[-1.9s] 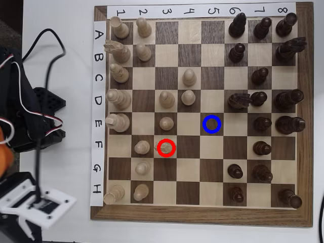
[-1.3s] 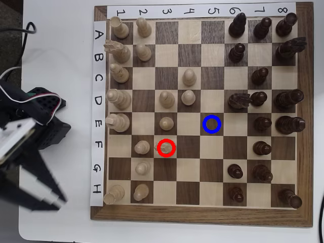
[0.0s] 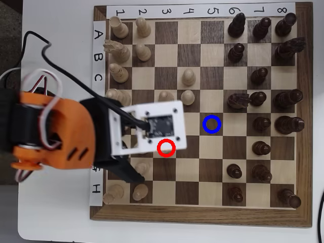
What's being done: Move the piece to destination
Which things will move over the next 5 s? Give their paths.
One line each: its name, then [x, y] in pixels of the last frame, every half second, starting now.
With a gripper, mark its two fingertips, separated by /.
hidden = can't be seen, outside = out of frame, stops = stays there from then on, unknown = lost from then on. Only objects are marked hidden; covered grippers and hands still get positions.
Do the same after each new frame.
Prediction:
gripper: [144, 131]/[143, 178] [147, 141]/[145, 164] [161, 134]/[161, 152] [168, 144]/[167, 169] [164, 140]/[163, 165] [163, 136]/[163, 158] [168, 137]/[168, 156] [168, 138]/[168, 155] [167, 140]/[166, 150] [168, 143]/[167, 150] [175, 146]/[174, 154]

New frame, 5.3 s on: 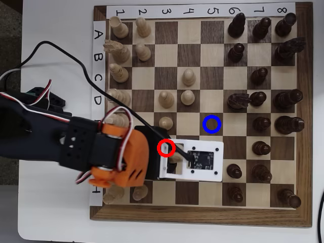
light wooden chess knight: [174, 153] [171, 147] [177, 130] [191, 119] [205, 116] [210, 121] [211, 123] stops
gripper: [180, 153]/[179, 160] [181, 147]/[180, 156] [187, 125]/[187, 133] [199, 112]/[200, 120] [213, 113]/[214, 121] [214, 120]/[214, 127] [214, 121]/[215, 128] [218, 121]/[219, 128] [217, 122]/[217, 130] [214, 122]/[214, 130] [214, 120]/[215, 129]

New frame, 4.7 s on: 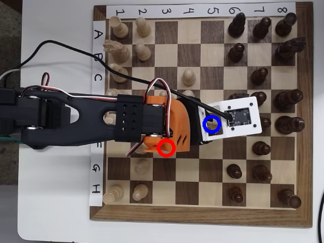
gripper: [214, 122]/[215, 129] [215, 118]/[215, 129] [215, 117]/[217, 140] [214, 112]/[216, 137] [212, 110]/[216, 143] [187, 123]/[189, 137] [117, 206]/[117, 206] outside outside [28, 236]/[28, 236] [33, 221]/[33, 221]

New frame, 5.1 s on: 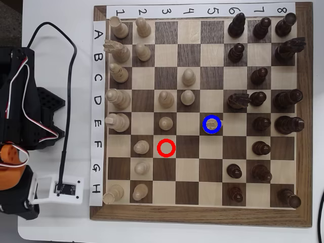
gripper: [35, 218]/[35, 218] [42, 208]/[42, 208] stops

